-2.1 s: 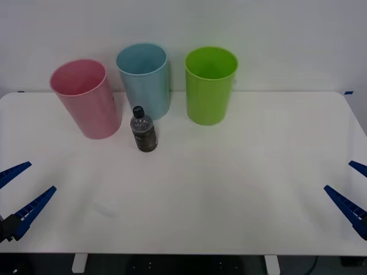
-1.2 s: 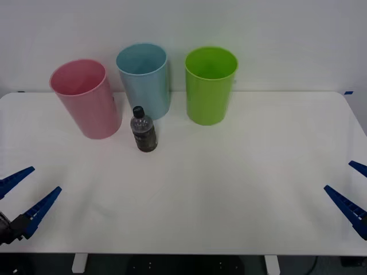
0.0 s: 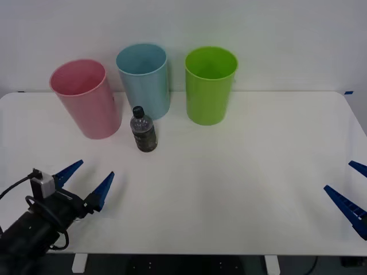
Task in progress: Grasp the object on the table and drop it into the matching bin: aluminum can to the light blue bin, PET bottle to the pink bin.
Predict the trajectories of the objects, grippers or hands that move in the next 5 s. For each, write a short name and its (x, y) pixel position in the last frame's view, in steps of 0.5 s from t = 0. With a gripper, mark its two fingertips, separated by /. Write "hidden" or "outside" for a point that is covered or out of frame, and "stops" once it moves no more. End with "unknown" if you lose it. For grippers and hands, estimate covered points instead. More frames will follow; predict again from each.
plastic bottle with black cap and dark label: (143, 130) (143, 130) (143, 130) (143, 130) (143, 130) (143, 130) (142, 129) (141, 127) (132, 126) (115, 118) (96, 96)
robot's left gripper: (111, 172)/(82, 162) (130, 160)/(100, 153) (143, 149)/(114, 143) (150, 140)/(122, 134) (155, 133)/(127, 127) (159, 129)/(132, 123) (153, 128)/(138, 124) (151, 128)/(145, 126) (136, 124)/(130, 123) (124, 117)/(117, 116) (108, 95)/(101, 93)

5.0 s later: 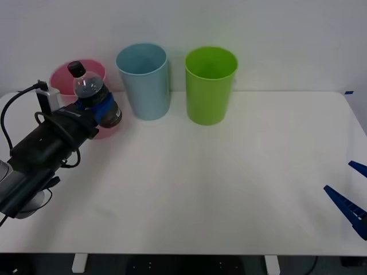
plastic bottle with black cap and dark label: (96, 96) (72, 73) (56, 50) (52, 36) (58, 34) (77, 69) (90, 100) (92, 110) stops
robot's left gripper: (108, 95)/(101, 93) (88, 73)/(81, 72) (67, 43)/(60, 43) (62, 34)/(55, 35) (69, 31)/(62, 31) (74, 31)/(56, 31) (81, 35)/(53, 36) (72, 46)/(46, 47) (75, 75)/(53, 69) (72, 119)/(50, 102) (72, 163)/(51, 136)

